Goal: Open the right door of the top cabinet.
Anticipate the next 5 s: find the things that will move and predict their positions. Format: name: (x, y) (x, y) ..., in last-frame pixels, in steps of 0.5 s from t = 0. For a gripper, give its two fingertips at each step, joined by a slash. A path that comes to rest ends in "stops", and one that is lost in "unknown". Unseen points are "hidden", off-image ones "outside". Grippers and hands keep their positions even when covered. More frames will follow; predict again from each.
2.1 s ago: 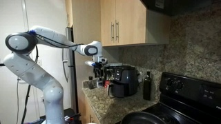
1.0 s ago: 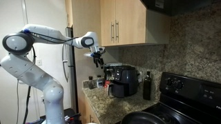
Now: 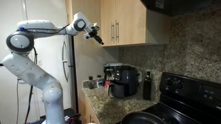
light wooden cabinet door with metal handle: (131, 21) (131, 21) (131, 21) (131, 21) (131, 21) (131, 21) (131, 21) (131, 21) (129, 21) (127, 21) (124, 21)
gripper: (103, 44)/(100, 43) (106, 41)/(104, 41) (112, 33)/(110, 32) (115, 32)/(114, 32) (117, 32)/(116, 32) (117, 31)/(118, 32) (117, 30)/(118, 32) (118, 31)/(118, 32) (115, 31)/(115, 31) (110, 30)/(110, 30) (105, 29)/(106, 29)

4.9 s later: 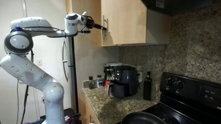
light wooden cabinet door with metal handle: (124, 21) (123, 21) (124, 21) (123, 21) (122, 21) (122, 21) (121, 20) (119, 20) (118, 20) stops
gripper: (106, 29)/(106, 29) (105, 29)/(106, 29) (106, 29)/(106, 29) (104, 28)/(104, 28) (103, 28)/(103, 28) (103, 28)/(104, 28) (101, 27)/(101, 27) (98, 25)/(98, 25) (96, 22)/(96, 22) (89, 22)/(90, 22) (77, 30)/(80, 30)

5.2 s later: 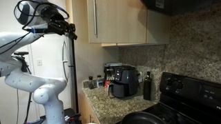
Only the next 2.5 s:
gripper: (73, 38)/(76, 37) (68, 46)/(71, 46) (71, 50)/(76, 49) (83, 53)/(88, 51) (87, 51)/(90, 52) (94, 44)/(97, 45)

